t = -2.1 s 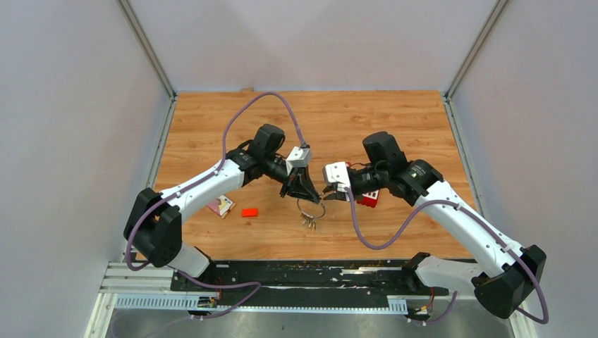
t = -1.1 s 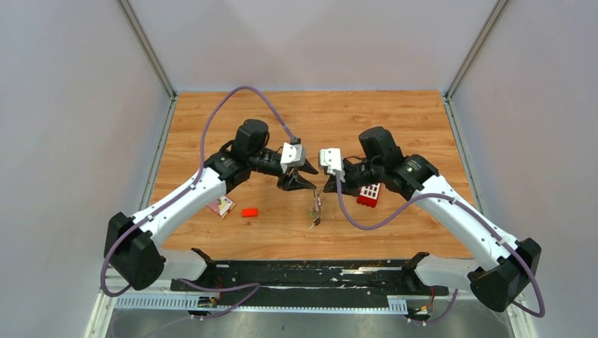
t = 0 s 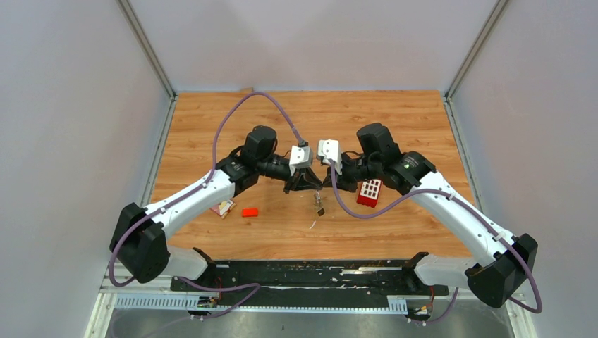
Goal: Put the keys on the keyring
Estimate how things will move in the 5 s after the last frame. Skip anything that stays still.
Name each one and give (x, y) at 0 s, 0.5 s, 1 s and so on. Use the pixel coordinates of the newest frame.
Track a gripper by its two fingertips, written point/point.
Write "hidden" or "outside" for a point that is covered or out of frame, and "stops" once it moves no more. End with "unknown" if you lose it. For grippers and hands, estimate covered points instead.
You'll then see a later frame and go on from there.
metal keyring with keys: (319, 201) (315, 204) (314, 195) (316, 193) (313, 187) (312, 179) (315, 187) (316, 182) (316, 186) stops
robot's left gripper: (323, 187)/(323, 188) (323, 188)/(323, 188) (322, 176)/(322, 176) (321, 173)/(321, 173) (319, 167)/(319, 167) (318, 162)/(318, 162) (319, 164)/(319, 164) stops
robot's right gripper: (323, 185)/(323, 184) (323, 185)/(323, 181) (326, 188)/(329, 169) (325, 189)/(327, 170) (326, 186)/(328, 167) (322, 177)/(326, 160) (316, 178)/(320, 162) (316, 176)/(321, 162) stops

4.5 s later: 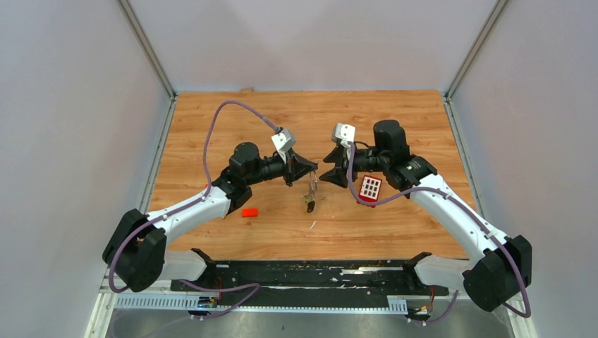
metal keyring with keys: (312, 190) (314, 190) (317, 190) (317, 195) (319, 195) (320, 194) (318, 199) (320, 196) (319, 195) (318, 198) (318, 203)
robot's left gripper: (318, 166)/(318, 166) (319, 168)/(319, 168) (321, 175)/(321, 175) (322, 178)/(322, 178) (322, 178)/(322, 178) (321, 177)/(322, 178) (321, 177)/(322, 178) (322, 179)/(322, 179) (322, 176)/(322, 176) (321, 180)/(321, 180) (321, 184)/(321, 184)
robot's right gripper: (319, 177)/(323, 161) (319, 172)/(321, 161) (321, 173)/(322, 168) (320, 175)/(320, 173) (320, 175)/(320, 175) (321, 176)/(321, 175) (322, 177)/(322, 176) (322, 177)/(322, 177) (323, 178)/(323, 169) (329, 178)/(329, 168) (331, 178)/(332, 170)

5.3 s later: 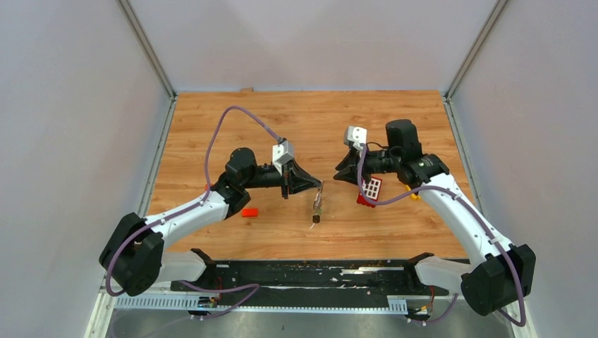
metal keyring with keys: (318, 203) (311, 195) (299, 192) (299, 191) (303, 193) stops
red-headed key: hidden hidden (340, 170) (340, 170) (340, 170) (342, 171) (338, 186) stops
robot's left gripper: (321, 184)/(321, 184) (312, 173)/(312, 173) (303, 174)/(303, 174) stops
robot's right gripper: (334, 176)/(335, 169) (338, 176)/(340, 169) (334, 164)/(336, 158) (338, 169)/(339, 162) (338, 169)/(339, 163) (337, 167)/(337, 166) (334, 182)/(334, 182) (332, 182)/(333, 175) (334, 186)/(335, 180) (334, 186)/(334, 183) (334, 186)/(335, 185)

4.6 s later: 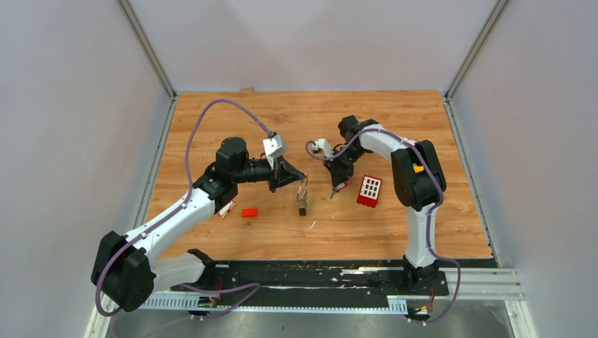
red-headed key: (338, 190) (337, 188) (335, 186) (334, 185) (333, 186) (333, 187) (333, 188) (332, 187) (332, 185) (331, 173) (321, 180)
robot's left gripper: (305, 176)/(305, 176) (305, 176)/(305, 176) (305, 176)/(305, 176) (305, 176)/(305, 176) (305, 176)/(305, 176) (305, 176)/(305, 176) (305, 176)/(305, 176) (305, 176)/(305, 176) (304, 176)/(304, 176) (304, 173)/(304, 173) (309, 164)/(309, 164)
robot's right gripper: (334, 185)/(334, 184) (334, 184)/(334, 183) (332, 174)/(332, 174) (331, 178)/(331, 178) (329, 182)/(330, 180) (330, 184)/(331, 181) (330, 184)/(331, 182) (330, 183)/(331, 183) (331, 184)/(331, 183) (333, 171)/(333, 170) (324, 172)/(324, 172)

